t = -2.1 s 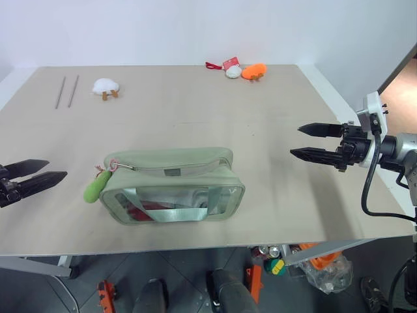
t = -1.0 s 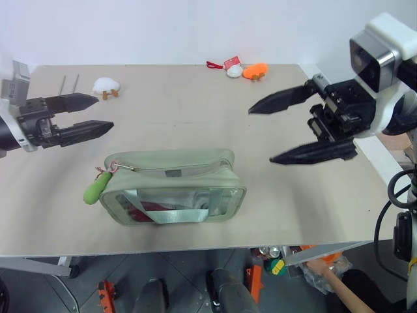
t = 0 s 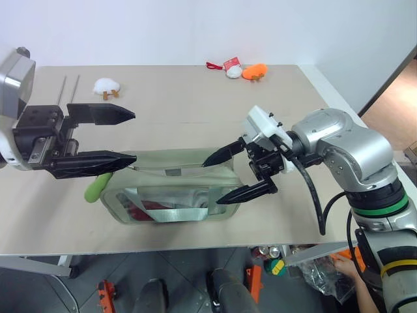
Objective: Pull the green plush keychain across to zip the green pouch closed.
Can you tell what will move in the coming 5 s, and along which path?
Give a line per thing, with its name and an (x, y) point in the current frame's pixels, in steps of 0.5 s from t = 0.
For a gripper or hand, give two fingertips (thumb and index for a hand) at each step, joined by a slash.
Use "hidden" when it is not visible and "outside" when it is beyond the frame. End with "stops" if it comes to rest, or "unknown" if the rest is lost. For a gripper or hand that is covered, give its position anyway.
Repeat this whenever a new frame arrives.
green pouch with clear window: (173, 186) (172, 188) (175, 184) (196, 158) (207, 141) (205, 128) (204, 149) (208, 149) (208, 152) stops
green plush keychain: (98, 186) (98, 188) (108, 181) (157, 135) (188, 107) (184, 103) (178, 120) hidden (176, 123) stops
left gripper: (136, 116)/(137, 158) (137, 119)/(139, 158) (135, 125)/(140, 159) (130, 132)/(137, 158) (123, 144)/(133, 161) (114, 151)/(125, 162) (108, 155)/(119, 164) (107, 155)/(119, 163) (108, 155)/(119, 163) (112, 153)/(124, 161) (117, 151)/(128, 160)
right gripper: (202, 166)/(216, 202) (208, 173)/(213, 198) (218, 172)/(214, 184) (234, 140)/(229, 150) (243, 120)/(237, 130) (242, 108)/(235, 119) (237, 147)/(231, 157) (246, 133)/(239, 143) (239, 138)/(240, 162) (269, 127)/(268, 148) (271, 140)/(265, 158)
human hand: (339, 256)/(331, 255) (346, 253)/(338, 252) (346, 250)/(339, 249) (336, 250)/(327, 248) (327, 250)/(318, 248) (326, 249)/(317, 247) outside outside outside outside outside

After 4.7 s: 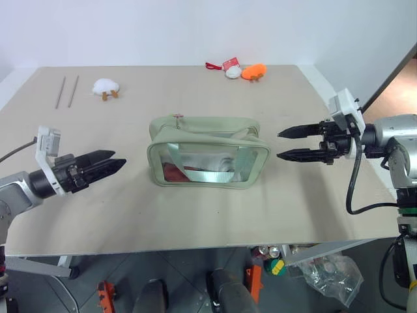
green plush keychain: (175, 123) (175, 123) (174, 124) (173, 124) (172, 131) (170, 141) (171, 136) stops
left gripper: (115, 152)/(126, 160) (118, 150)/(129, 159) (135, 131)/(141, 137) (152, 112)/(154, 115) (158, 123)/(161, 129) (155, 132)/(160, 145) (163, 133)/(165, 138) (161, 132)/(162, 135) (160, 132)/(162, 137) (163, 125)/(168, 134) (170, 127)/(174, 137)
right gripper: (277, 135)/(276, 155) (267, 143)/(258, 159) (264, 147)/(257, 159) (262, 150)/(255, 159) stops

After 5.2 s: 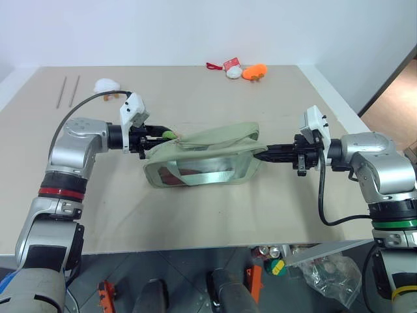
green plush keychain: (171, 138) (167, 109) (185, 94) (188, 125) (184, 121) (182, 125) (182, 125) (184, 126) (187, 125) (184, 126) (188, 125)
left gripper: (173, 132)/(175, 140) (161, 107)/(164, 113) (175, 91)/(178, 97) (182, 112)/(182, 127) (158, 85)/(171, 112) (146, 115)/(155, 140) (143, 148)/(150, 171) (152, 152)/(154, 154) (157, 150)/(159, 152) stops
right gripper: (260, 148)/(253, 156) (260, 148)/(253, 155) (259, 147)/(252, 155) (258, 148)/(251, 155) (257, 147)/(250, 155) (256, 147)/(250, 154) (256, 147)/(249, 154) (256, 147)/(249, 155) (258, 140)/(250, 159) (261, 91)/(252, 117) (230, 101)/(221, 122)

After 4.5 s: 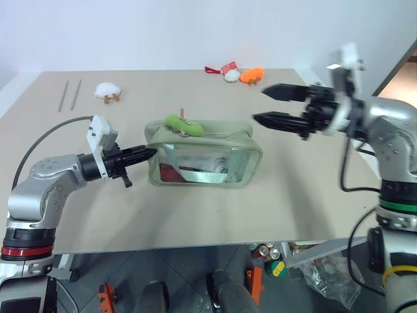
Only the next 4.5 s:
green pouch with clear window: (203, 154) (206, 154) (209, 154) (210, 154) (213, 154) (214, 153) (213, 156) (215, 157) stops
green plush keychain: (184, 126) (188, 125) (191, 123) (190, 121) (239, 110) (280, 117) hidden hidden (295, 137) (288, 153)
clear plastic bag: (331, 280) (333, 281) (334, 283) (335, 283) (336, 284) stops
left gripper: (156, 149)/(158, 151) (158, 149)/(160, 151) (161, 149)/(163, 151) (162, 149)/(164, 151) (164, 149)/(166, 151) (165, 150)/(167, 152) (166, 153)/(168, 154) stops
right gripper: (261, 91)/(252, 117) (230, 101)/(221, 122) (198, 110)/(190, 126) (186, 117)/(181, 124) (235, 105)/(230, 113) (276, 115)/(274, 123) (272, 155)/(271, 160) (277, 148)/(274, 154) (289, 134)/(286, 141) (277, 148)/(275, 157)

